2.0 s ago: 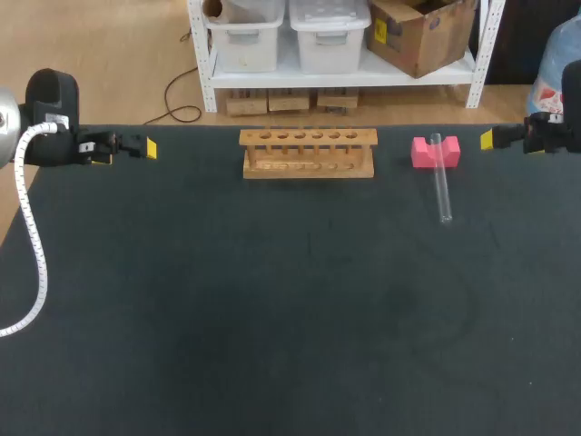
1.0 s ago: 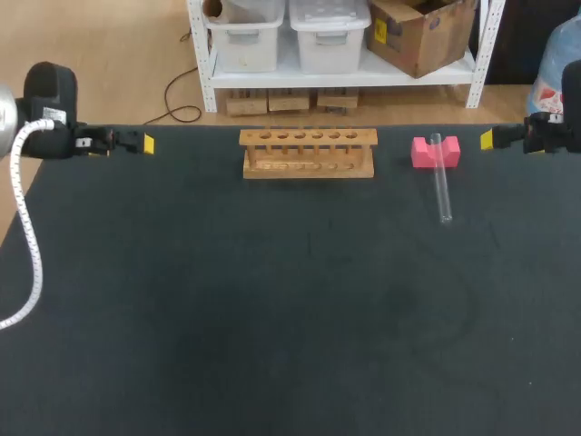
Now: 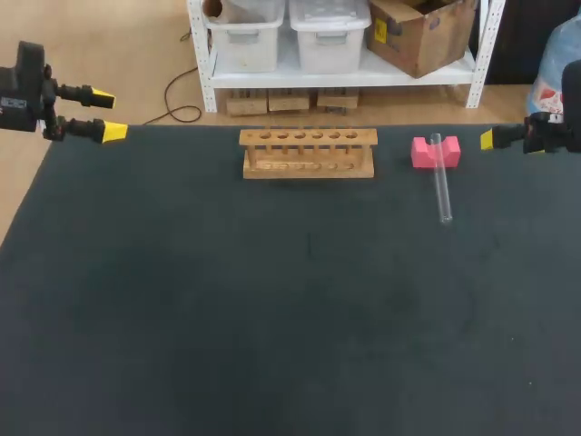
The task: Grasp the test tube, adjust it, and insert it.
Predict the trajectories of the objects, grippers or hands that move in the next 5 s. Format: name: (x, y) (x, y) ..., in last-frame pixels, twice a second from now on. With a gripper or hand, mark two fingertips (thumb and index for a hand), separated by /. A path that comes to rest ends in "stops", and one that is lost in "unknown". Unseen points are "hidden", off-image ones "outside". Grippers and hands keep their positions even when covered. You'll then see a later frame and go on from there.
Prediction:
robot's left gripper: (114, 103)/(124, 130) (143, 107)/(145, 134) (153, 109)/(152, 134) stops
robot's right gripper: (485, 144)/(526, 147) (485, 144)/(526, 147) (485, 144)/(526, 147) (485, 144)/(526, 147) (485, 144)/(526, 147) (485, 144)/(526, 147) (485, 144)/(526, 148) (496, 135)/(539, 134) (479, 123)/(525, 118) (459, 117)/(508, 112) (451, 120)/(502, 114)

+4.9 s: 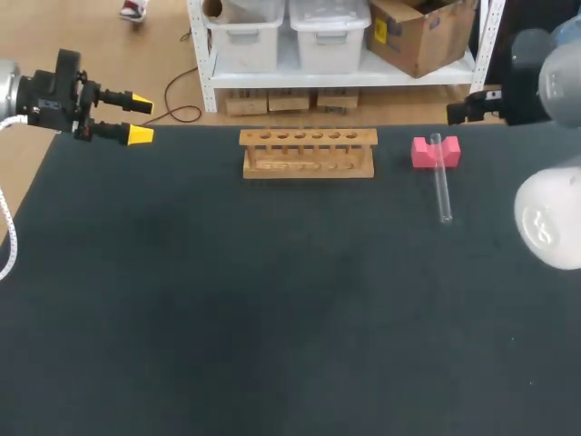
clear glass test tube: (441, 178) (441, 178) (441, 178) (441, 178) (441, 178) (441, 178) (441, 178) (442, 175) (443, 171) (444, 168) (418, 157)
robot's right gripper: (451, 118)/(501, 113) (447, 130)/(498, 123) (432, 145)/(483, 136) (429, 159)/(478, 152) (425, 174)/(471, 166) (421, 184)/(467, 176) (426, 187)/(459, 181) (433, 187)/(450, 184) (438, 186)/(449, 184) (440, 178)/(451, 177) (431, 157)/(442, 157)

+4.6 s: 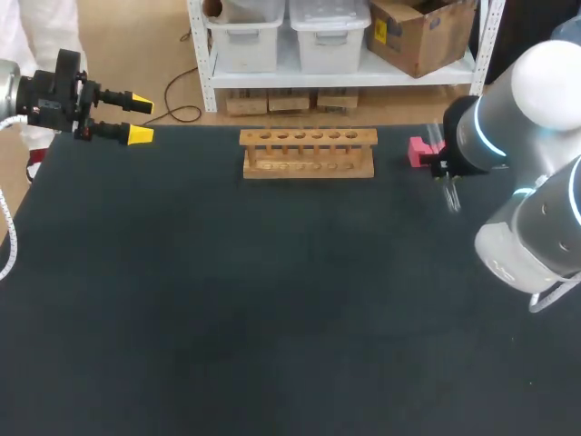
clear glass test tube: (444, 167) (412, 154) (380, 142) (359, 140) (347, 145) (344, 146) (342, 145) (341, 147) (342, 147) (350, 138) (356, 134)
robot's right gripper: (441, 175)/(452, 175) (424, 153)/(436, 153) (377, 147)/(389, 146) (356, 150)/(367, 149) (344, 154)/(355, 154) (341, 153)/(352, 153) (339, 154)/(350, 154) (337, 160)/(348, 160) (337, 161)/(348, 161) (344, 149)/(355, 149) (355, 138)/(367, 139)

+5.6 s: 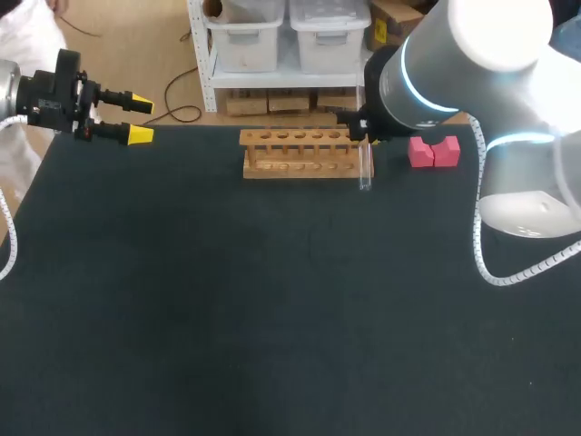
clear glass test tube: (363, 131) (363, 131) (363, 131) (360, 133) (357, 136) (353, 139) (340, 143) (337, 144) (338, 144) stops
hand on the left: (53, 11)/(61, 14) (149, 28)/(157, 32) (246, 46)/(254, 50) (239, 56)/(247, 60) (207, 64)/(214, 67) (174, 73)/(182, 74) (59, 35)/(70, 42) (17, 27)/(31, 37) (16, 28)/(29, 39) (24, 30)/(37, 42) (27, 31)/(39, 44)
robot's right gripper: (358, 139)/(370, 139) (359, 139)/(371, 139) (359, 139)/(370, 139) (359, 140)/(371, 140) (359, 139)/(371, 139) (350, 149)/(362, 148) (336, 154)/(348, 152) (334, 155)/(345, 154) (335, 155)/(346, 154) (336, 158)/(347, 157) (335, 160)/(346, 160)

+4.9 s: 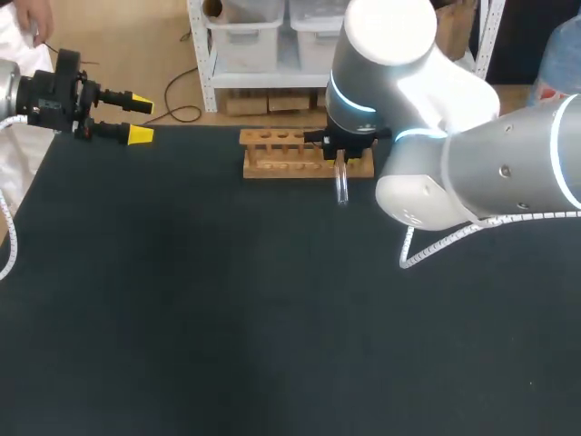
clear glass test tube: (339, 149) (341, 144) (355, 129) (366, 127) (369, 128) (369, 129) (368, 129) (368, 129) (368, 129) (354, 144) (345, 146)
hand on the left: (27, 32)/(39, 45) (27, 30)/(38, 43) (38, 36)/(50, 46) (103, 62)/(114, 68) (208, 76)/(216, 84) (218, 66)/(227, 73) (213, 63)/(223, 69) (209, 60)/(219, 65) (126, 65)/(136, 71) (43, 24)/(53, 34) outside
hand on the right: outside outside outside outside (210, 51)/(216, 78) (367, 92)/(363, 160) (364, 87)/(356, 163) (360, 83)/(350, 166) outside outside outside
robot's right gripper: (335, 160)/(346, 159) (334, 155)/(345, 155) (351, 139)/(363, 139) (361, 136)/(374, 136) (364, 137)/(377, 137) (364, 137)/(377, 138) (364, 138)/(377, 138) (364, 137)/(377, 138) (364, 137)/(377, 138) (351, 152)/(363, 152) (341, 157)/(353, 156)

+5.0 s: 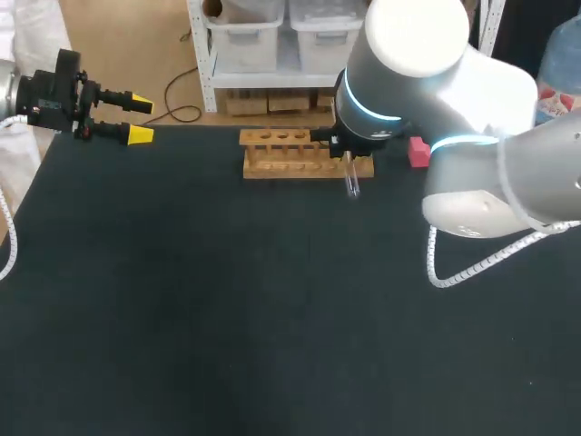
clear glass test tube: (345, 146) (341, 143) (342, 142) (342, 144) (340, 149) (341, 145) (346, 140) (353, 137) (360, 134) (358, 110) (360, 78)
robot's right gripper: (341, 157)/(353, 156) (338, 155)/(349, 155) (339, 154)/(350, 153) (337, 158)/(348, 157) (335, 162)/(346, 162) (334, 158)/(346, 158) (347, 148)/(359, 148) (354, 142)/(367, 143) (357, 143)/(369, 143) (355, 121)/(367, 123) (353, 91)/(365, 93)

